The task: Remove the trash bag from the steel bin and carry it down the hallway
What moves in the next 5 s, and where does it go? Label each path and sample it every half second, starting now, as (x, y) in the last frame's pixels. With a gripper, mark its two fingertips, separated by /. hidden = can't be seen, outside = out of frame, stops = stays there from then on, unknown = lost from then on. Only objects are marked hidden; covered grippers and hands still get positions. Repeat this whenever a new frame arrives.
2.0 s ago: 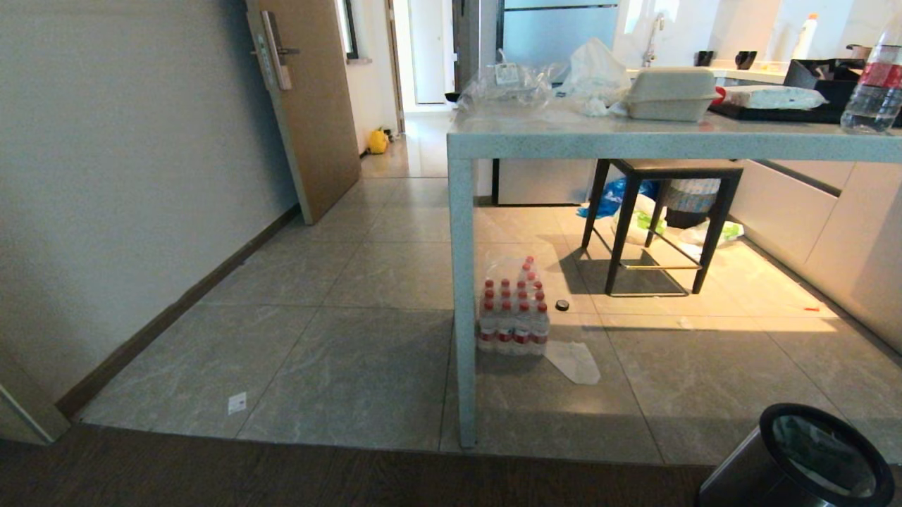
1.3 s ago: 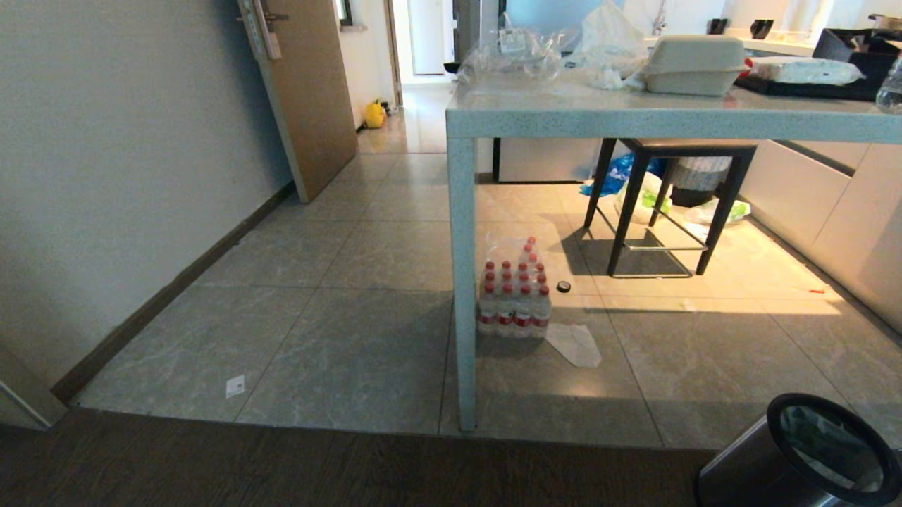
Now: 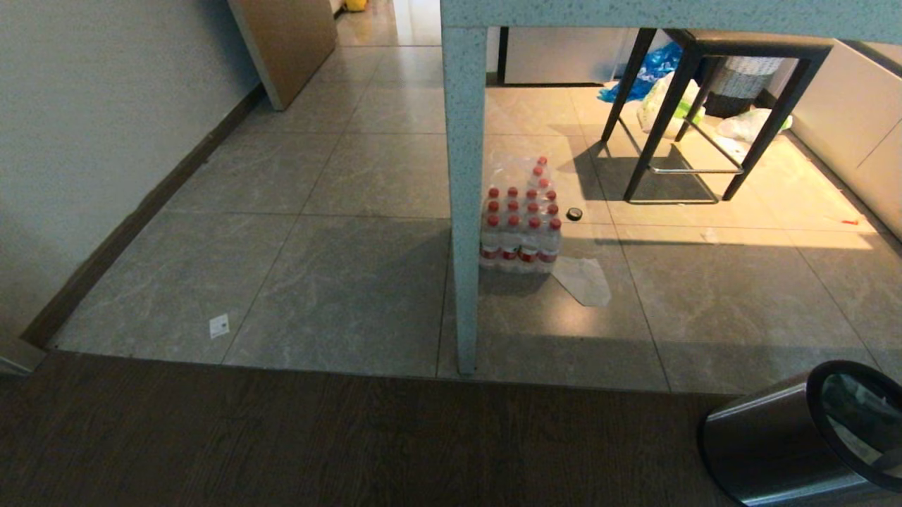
steel bin outer sleeve with black rim: (809, 438) (816, 426) (820, 415) stops
steel inner bin with black base: (806, 439) (812, 427) (817, 417) stops
robot's right gripper: outside outside outside outside outside outside outside (901, 377)/outside (839, 337)/(899, 360) (821, 360)/(889, 393) (797, 375)/(864, 410)

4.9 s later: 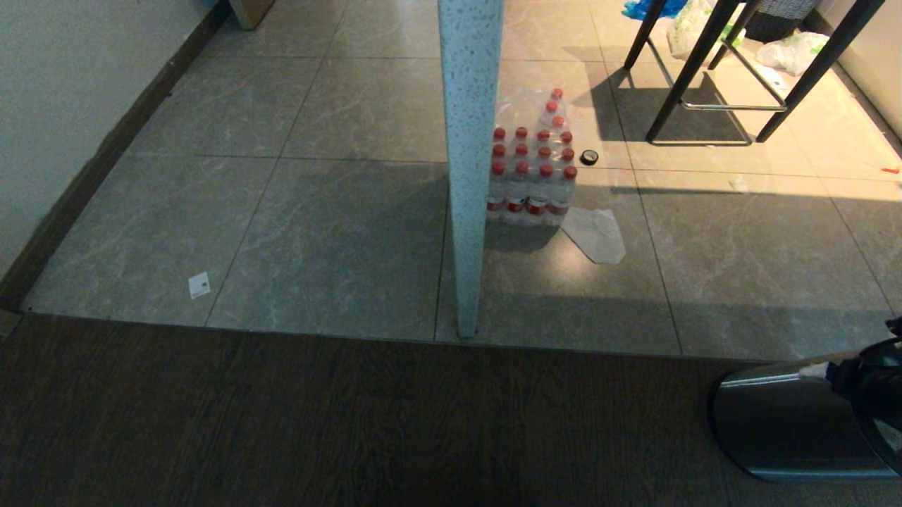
steel bin outer sleeve with black rim: (820, 415) (820, 415) (820, 415) (832, 418) (851, 410) (872, 391) (888, 372) (894, 349) (869, 326) (824, 305) (777, 287)
steel inner bin with black base: (817, 417) (817, 417) (817, 417) (827, 419) (833, 414) (832, 404) (818, 389) (809, 383) stops
white plastic trash bag with green print: (865, 411) (865, 411) (865, 411) (876, 416) hidden hidden (844, 376) stops
robot's right gripper: (801, 374)/(868, 410) (780, 370)/(844, 397) (801, 369)/(830, 379) (846, 379)/(861, 385) (892, 362)/outside outside outside outside outside outside (796, 262)/(808, 260)

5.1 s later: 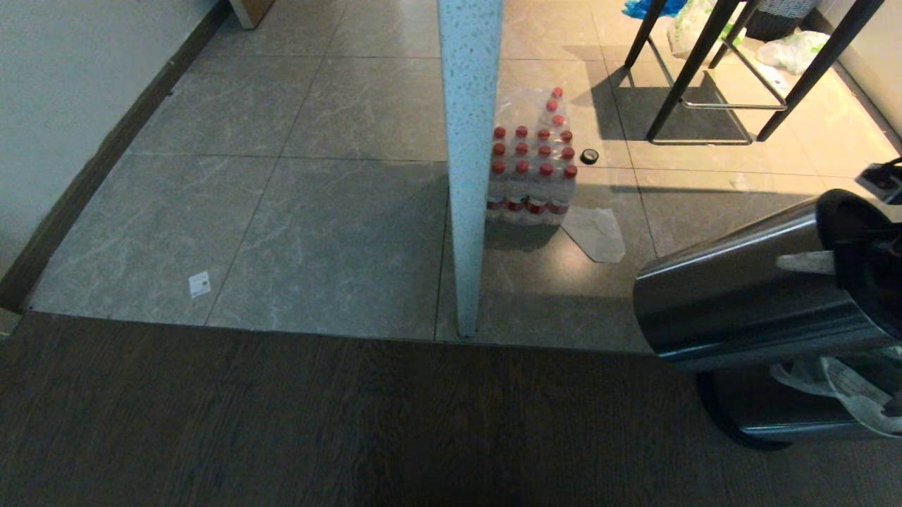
steel bin outer sleeve with black rim: (771, 284) (671, 249) (640, 248) (634, 250) (627, 245) stops
robot's right gripper: (776, 257)/(788, 255) (654, 235)/(663, 232) (620, 251)/(629, 247) (610, 262)/(627, 253) (613, 251)/(643, 235) (669, 220)/(703, 204) (833, 295)/(835, 295) outside outside outside (900, 417)/outside

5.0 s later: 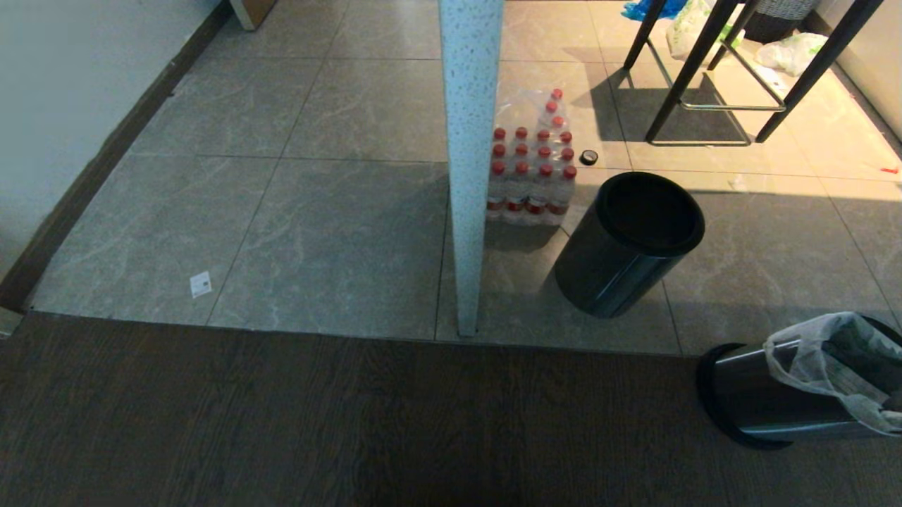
robot's right gripper: (900, 417)/outside (869, 415)/outside (857, 407)/(895, 364) (848, 409)/(884, 366) (839, 404)/(862, 375) (851, 389)/(852, 388) (892, 380)/(894, 379) outside outside outside outside

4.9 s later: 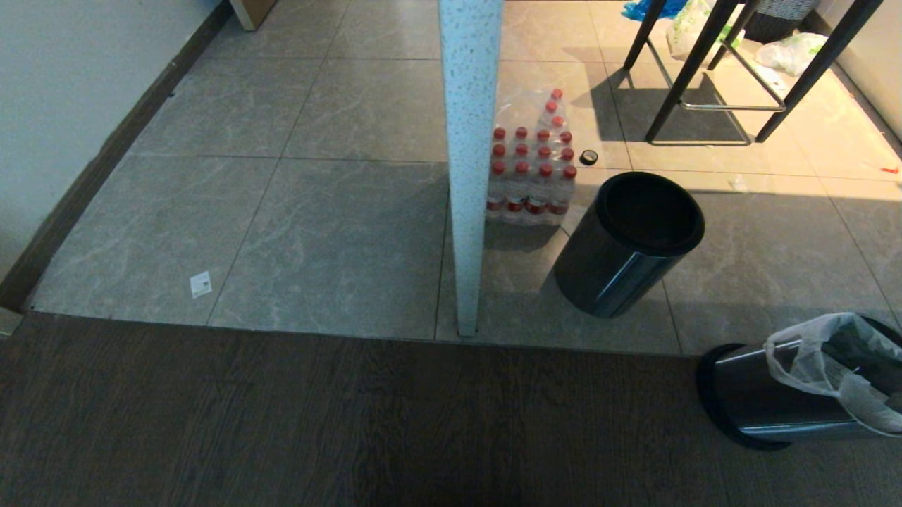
white plastic trash bag with green print: (844, 376) (844, 376) (844, 376) (844, 376) (844, 376) (844, 376) (850, 369) (860, 357) (848, 351) (802, 357) (744, 390)

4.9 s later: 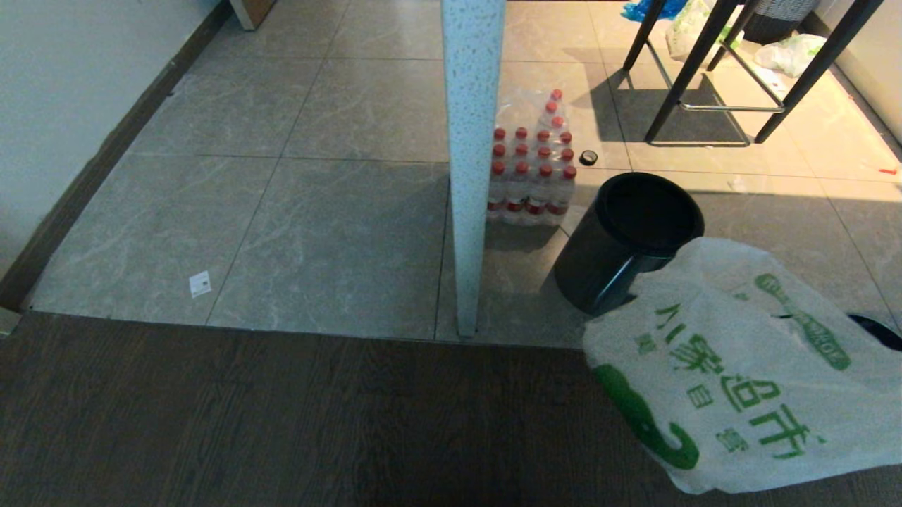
steel bin outer sleeve with black rim: (627, 244) (627, 244) (627, 244) (627, 244) (627, 244) (619, 261) (610, 282) (601, 305) (595, 327) (592, 342) (591, 346)
steel inner bin with black base: (808, 383) (808, 383) (808, 383) (808, 383) (808, 383) (800, 393) (790, 405) (781, 418) (772, 432) (768, 441) (767, 445)
white plastic trash bag with green print: (744, 370) (742, 506) (768, 506) (778, 506) (788, 506) (782, 506) (773, 506) (743, 506) (734, 506) (746, 506) (728, 506)

